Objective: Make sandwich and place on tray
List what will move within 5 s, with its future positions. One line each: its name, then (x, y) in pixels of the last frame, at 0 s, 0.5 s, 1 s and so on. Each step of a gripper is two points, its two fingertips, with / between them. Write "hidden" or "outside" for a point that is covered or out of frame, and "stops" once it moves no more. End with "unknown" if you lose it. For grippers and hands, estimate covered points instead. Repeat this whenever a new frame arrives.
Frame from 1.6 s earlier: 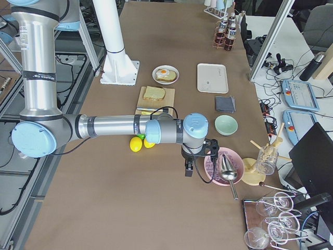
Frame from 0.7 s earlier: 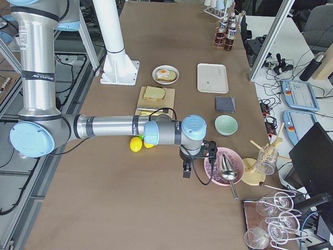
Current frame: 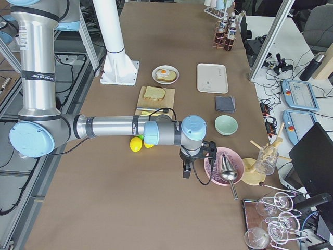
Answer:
robot's left gripper: outside outside outside outside outside outside outside outside outside/(201, 0) (208, 0)/(202, 5) (207, 4)/(202, 8)
robot's right gripper: (187, 156)/(186, 174) (187, 156)/(186, 174) (187, 156)/(186, 174) (187, 156)/(186, 174) (187, 156)/(186, 174) (187, 156)/(186, 174) (188, 154)/(188, 173) (193, 149)/(193, 167) (198, 133)/(198, 150) (201, 102)/(200, 116) (193, 83)/(193, 96)

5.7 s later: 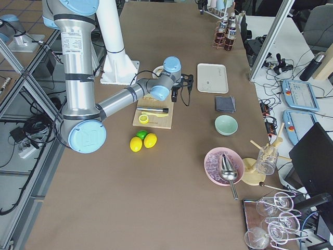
plain bread slice: (155, 93) (155, 93) (155, 93) (155, 93) (155, 93) (155, 93) (155, 93) (156, 91) (158, 88) (159, 85) (161, 82)
robot's right gripper: (177, 87)/(176, 100) (169, 88)/(167, 100) (160, 90)/(158, 102) (155, 91)/(154, 101) (153, 92)/(152, 100) (152, 94)/(151, 101) (152, 96)/(151, 101) (152, 96)/(151, 101) (153, 97)/(153, 98) (156, 87)/(156, 87) (161, 76)/(161, 76)

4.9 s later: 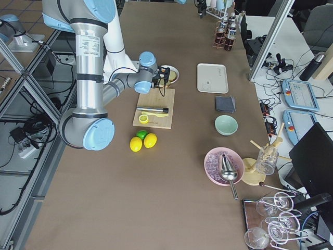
plain bread slice: (160, 82) (162, 80) (164, 77) (165, 74) (166, 73) (166, 72) hidden hidden (166, 72) stops
robot's left gripper: (203, 15)/(200, 18) (203, 16)/(200, 18) (204, 16)/(201, 19) (204, 16)/(201, 19) (204, 16)/(201, 19) (204, 16)/(202, 19) (207, 18)/(204, 20) (202, 31)/(201, 33) (192, 43)/(192, 45) (184, 51)/(183, 53) (175, 58)/(174, 61)
robot's right gripper: (159, 78)/(159, 78) (164, 72)/(164, 73) (163, 71)/(163, 72) (162, 72)/(162, 73) (163, 72)/(163, 73) (165, 69)/(164, 75) (173, 66)/(171, 78) (188, 74)/(185, 86) (196, 96)/(195, 108) (198, 116)/(199, 128) (198, 121)/(199, 136)

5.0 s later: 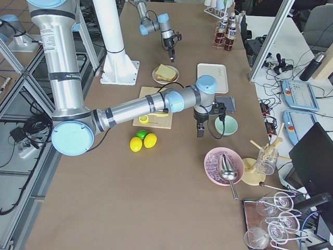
plain bread slice: (166, 72) (166, 72) (166, 72) (166, 72) (165, 72) (165, 73) (169, 71) (175, 68) (184, 66) (196, 65) (206, 66)
white round plate: (165, 74) (165, 74) (165, 74) (165, 75) (165, 75) (165, 75) (169, 74) (174, 71) (183, 69) (195, 68) (205, 69)
brown-crusted bread slice: (166, 76) (166, 76) (166, 76) (166, 76) (165, 77) (165, 77) (169, 75) (174, 73) (184, 70) (196, 69) (206, 70)
robot's left gripper: (174, 58)/(173, 61) (168, 63)/(167, 65) (166, 65)/(165, 67) (166, 66)/(166, 68) (166, 67)/(166, 68) (166, 68)/(166, 68) (169, 66)/(169, 66) (172, 65)/(172, 65) (178, 62)/(178, 62) (187, 62)/(187, 62) (198, 63)/(198, 63)

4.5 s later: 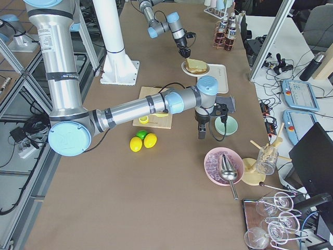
plain bread slice: (196, 65) (207, 67) (213, 69) (214, 72) stops
white round plate: (196, 68) (206, 69) (212, 72) (213, 75) stops
brown-crusted bread slice: (196, 69) (206, 70) (213, 73) (213, 76) stops
robot's left gripper: (187, 62)/(187, 62) (198, 63)/(198, 63) (204, 65)/(204, 65) (205, 68)/(205, 68) (205, 68)/(205, 68) (203, 66)/(207, 68) (209, 56)/(215, 57) (205, 42)/(210, 43) (206, 27)/(208, 29) (208, 14)/(209, 16) (205, 4)/(205, 7)
robot's right gripper: (200, 123)/(200, 138) (200, 123)/(200, 138) (199, 124)/(199, 138) (199, 124)/(198, 138) (199, 123)/(198, 138) (199, 123)/(198, 138) (199, 122)/(198, 137) (197, 123)/(196, 139) (198, 125)/(196, 141) (198, 128)/(197, 144) (197, 133)/(196, 150)

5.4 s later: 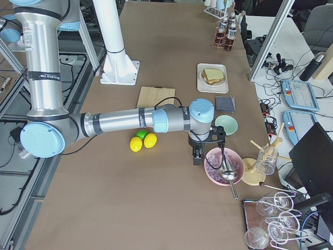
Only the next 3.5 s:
robot's right gripper: (193, 149)/(193, 167) (174, 164)/(174, 183) (175, 165)/(173, 184) (181, 161)/(179, 180) (180, 161)/(178, 181) (179, 162)/(177, 181) (180, 162)/(178, 181) (182, 159)/(181, 178)

